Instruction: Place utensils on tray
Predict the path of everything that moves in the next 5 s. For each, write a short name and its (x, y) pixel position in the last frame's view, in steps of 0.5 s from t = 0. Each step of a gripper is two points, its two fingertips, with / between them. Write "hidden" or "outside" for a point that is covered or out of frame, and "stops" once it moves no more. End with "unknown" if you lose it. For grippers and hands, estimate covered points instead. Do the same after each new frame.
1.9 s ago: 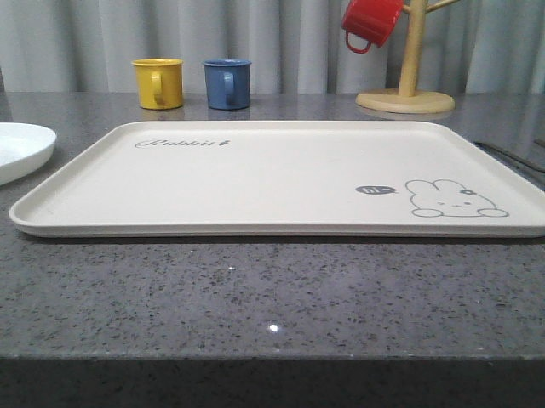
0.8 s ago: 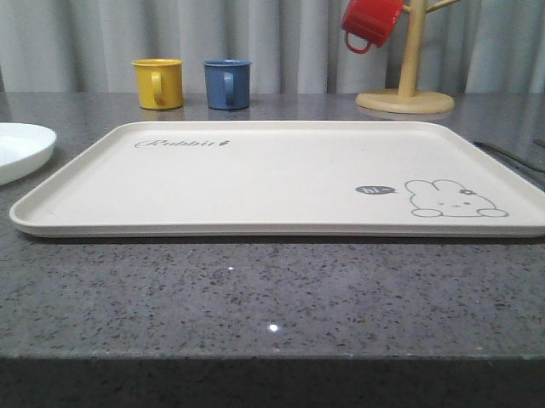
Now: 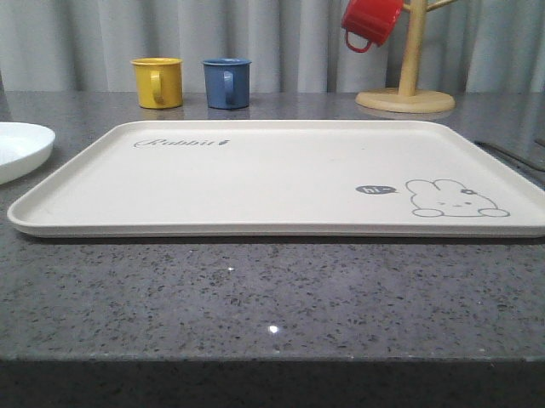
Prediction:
white plate: (19, 151) (19, 151) (19, 151) (19, 151) (19, 151) (18, 151) (27, 146) (86, 128) (145, 109) (173, 119) (183, 146)
robot's left gripper: outside outside outside outside outside outside outside (6, 71)/(7, 72) (184, 37)/(185, 37) (244, 125)/(245, 126) (253, 173)/(255, 174)

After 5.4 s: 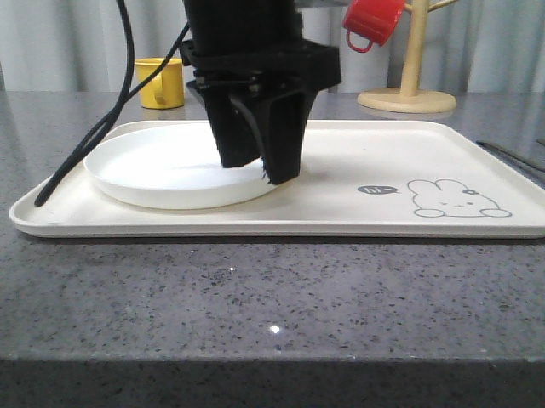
metal fork: (518, 159) (518, 159) (518, 159) (518, 159) (518, 159) (518, 159) (518, 159) (518, 159) (518, 159) (518, 159) (504, 145)
robot's left gripper: (253, 152)/(278, 164) (178, 12)/(202, 18) outside outside outside stops
robot's right gripper: outside outside outside outside outside outside outside outside (540, 141)/outside (535, 163)/outside (543, 173)/outside

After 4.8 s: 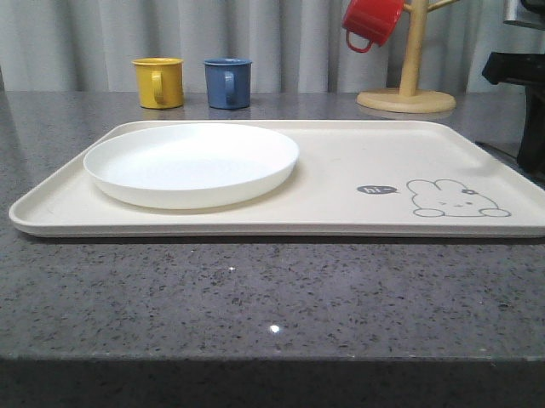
metal fork: (518, 159) (487, 127) (456, 94) (409, 113) (350, 165) (335, 175) stops
pair of metal chopsticks: hidden hidden (541, 143) (541, 143) (541, 143) (541, 143) (541, 143) (541, 143) (541, 143) (522, 132) (493, 116)
robot's right gripper: (543, 164)/outside outside (533, 76)/(542, 77) (359, 106)/(366, 107) (341, 159)/(348, 160) (336, 136)/(375, 140) (477, 58)/(520, 56) outside outside outside outside

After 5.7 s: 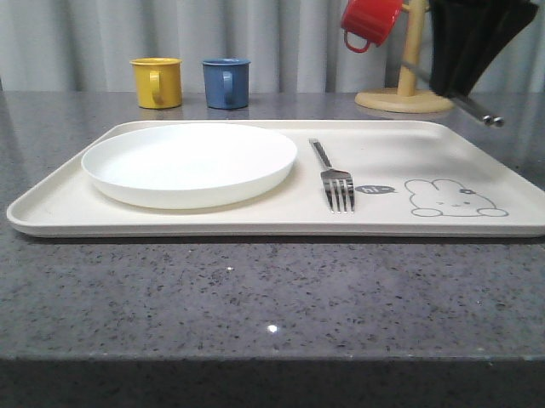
pair of metal chopsticks: (454, 94) (412, 153) (392, 177) stops
metal spoon: hidden hidden hidden hidden hidden hidden hidden hidden (506, 94) (472, 162) (476, 180)
robot's right gripper: (450, 85)/(467, 85) (400, 160)/(416, 162) (391, 161)/(414, 163) (425, 56)/(462, 56) outside outside outside outside (542, 56)/outside (459, 143)/(468, 143) (443, 161)/(477, 161)

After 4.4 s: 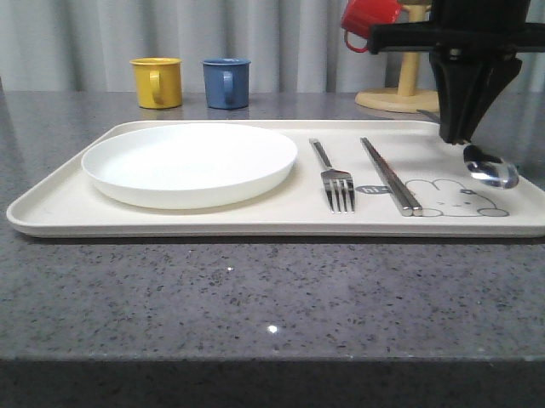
metal spoon: (474, 153) (475, 177) (477, 182) stops
robot's right gripper: (461, 132)/(470, 132) (451, 161)/(469, 161) (427, 37)/(472, 40) outside outside outside outside outside outside outside outside

